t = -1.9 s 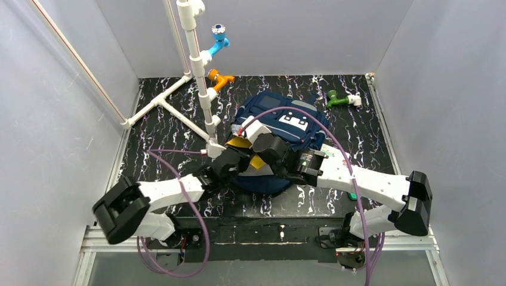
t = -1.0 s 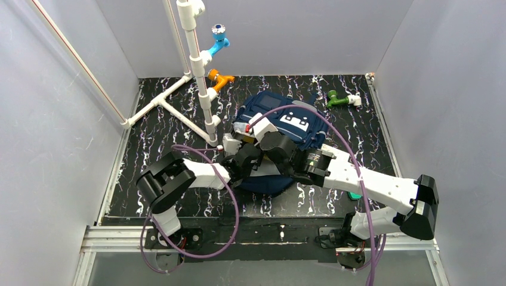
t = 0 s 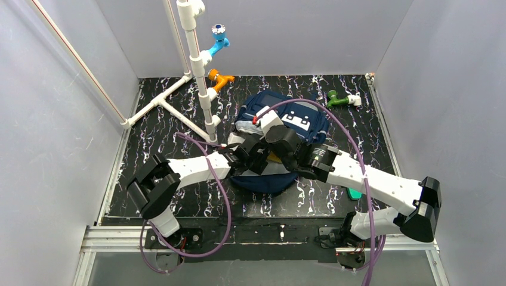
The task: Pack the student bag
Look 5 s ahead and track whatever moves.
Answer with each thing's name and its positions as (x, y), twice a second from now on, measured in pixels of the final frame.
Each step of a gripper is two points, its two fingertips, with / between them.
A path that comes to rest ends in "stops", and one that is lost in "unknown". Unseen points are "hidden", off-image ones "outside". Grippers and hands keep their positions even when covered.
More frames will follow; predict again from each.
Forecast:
left gripper: (263, 140)/(270, 160) (260, 141)/(264, 152) (256, 142)/(258, 146) (258, 144)/(260, 147) (252, 141)/(254, 145) (249, 135)/(249, 138) (251, 129)/(251, 132) (253, 123)/(253, 126) stops
right gripper: (251, 125)/(249, 129) (257, 135)/(255, 139) (263, 145)/(260, 149) (269, 148)/(268, 156) (282, 155)/(285, 170) (306, 153)/(306, 169) (306, 154)/(308, 168) (302, 158)/(305, 170) (298, 158)/(300, 167) (298, 155)/(300, 161) (301, 156)/(302, 160)

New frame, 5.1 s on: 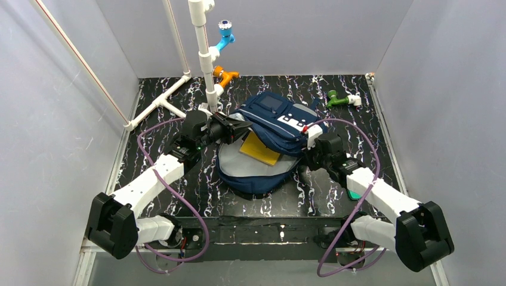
navy blue backpack: (270, 141) (271, 142) (273, 145) (272, 146) (273, 147) (283, 153) (283, 154) (283, 154) (282, 151) stops
left gripper: (251, 122)/(251, 126) (245, 144)/(245, 147) (250, 161)/(247, 166) (242, 164)/(240, 168) (234, 165)/(232, 169) (249, 176)/(247, 181) (248, 173)/(245, 178) (248, 170)/(243, 176) (262, 194)/(259, 198) (270, 191)/(268, 196) (275, 193)/(273, 197)
right gripper: (301, 156)/(303, 160) (288, 178)/(290, 182) (275, 187)/(278, 191) (276, 189)/(279, 192) (278, 191)/(281, 194) (270, 198)/(274, 201) (267, 196)/(271, 198) (263, 194)/(267, 196) (262, 187)/(266, 190) (268, 182)/(272, 185) (272, 173)/(277, 181)

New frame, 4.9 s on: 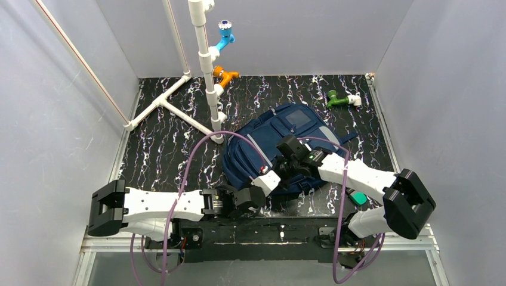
navy blue backpack: (282, 149) (282, 149) (282, 149) (282, 149) (283, 149) (285, 149) (278, 144) (275, 139) stops
left gripper: (277, 194)/(275, 198) (268, 191)/(266, 195) (259, 189)/(256, 193) (257, 189)/(255, 193) (253, 188)/(251, 192) (231, 167)/(229, 172) (237, 180)/(234, 184) (254, 178)/(252, 182) (265, 178)/(262, 182) (268, 177)/(265, 181) (243, 166)/(241, 169)
right gripper: (273, 176)/(277, 180) (270, 162)/(276, 182) (280, 182)/(289, 196) (269, 193)/(274, 197) (265, 192)/(269, 195) (278, 191)/(281, 194) (278, 183)/(281, 187) (278, 176)/(281, 180) (278, 173)/(281, 176) (276, 171)/(279, 175) (285, 172)/(287, 176)

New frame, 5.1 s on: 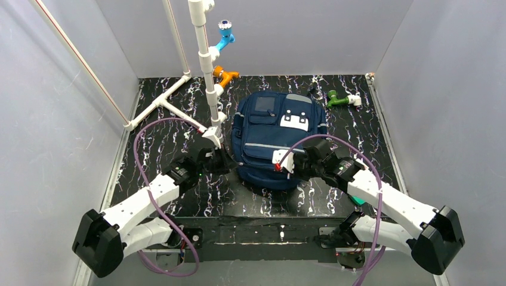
navy blue backpack: (278, 140) (281, 142) (285, 143) (284, 143) (282, 148) (279, 154) (273, 159) stops
left gripper: (238, 164)/(236, 167) (256, 170)/(254, 173) (267, 169)/(265, 173) (263, 167)/(261, 171) (246, 157)/(244, 162) (230, 149)/(231, 156) (217, 147)/(229, 165) (211, 146)/(223, 163) (218, 147)/(231, 165) (220, 150)/(236, 167) (227, 151)/(243, 169)
right gripper: (287, 172)/(289, 176) (287, 173)/(290, 177) (277, 182)/(280, 186) (281, 181)/(284, 185) (281, 186)/(284, 190) (273, 190)/(277, 195) (242, 194)/(251, 203) (233, 190)/(247, 206) (234, 165)/(250, 185) (274, 138)/(280, 160) (306, 140)/(303, 164)

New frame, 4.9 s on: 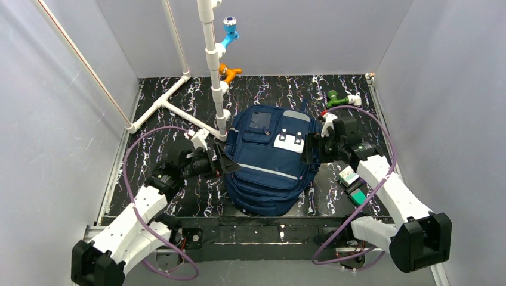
left gripper: (224, 150)/(240, 167) (237, 152)/(253, 174) (238, 152)/(254, 174) (234, 158)/(248, 177) (229, 164)/(242, 181) (226, 171)/(237, 183) (230, 178)/(235, 184) (232, 180)/(235, 184) stops
right gripper: (307, 138)/(306, 163) (303, 145)/(293, 170) (303, 160)/(293, 186) (298, 172)/(293, 190) (293, 183)/(293, 194) (287, 193)/(292, 197) (281, 194)/(286, 197) (260, 190)/(265, 192) (240, 181)/(245, 183) (235, 173)/(241, 177) (233, 162)/(242, 174)

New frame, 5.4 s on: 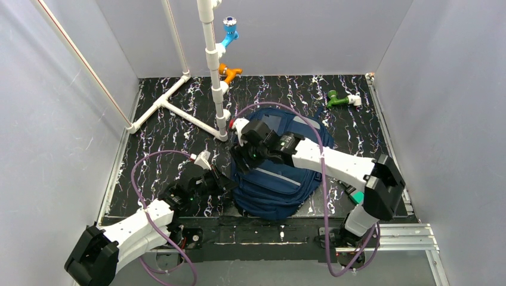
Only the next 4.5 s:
left gripper: (236, 182)/(237, 186) (236, 182)/(237, 186) (240, 177)/(241, 181) (245, 171)/(245, 176) (245, 171)/(244, 175) (242, 167)/(241, 171) (246, 156)/(244, 160) (240, 150)/(241, 159) (225, 146)/(235, 165) (221, 151)/(241, 171)
right gripper: (232, 154)/(244, 171) (236, 180)/(241, 184) (246, 175)/(250, 179) (256, 168)/(259, 172) (258, 167)/(261, 171) (262, 167)/(265, 171) (266, 167)/(269, 171) (264, 161)/(270, 168) (266, 143)/(276, 158) (285, 125)/(290, 145)

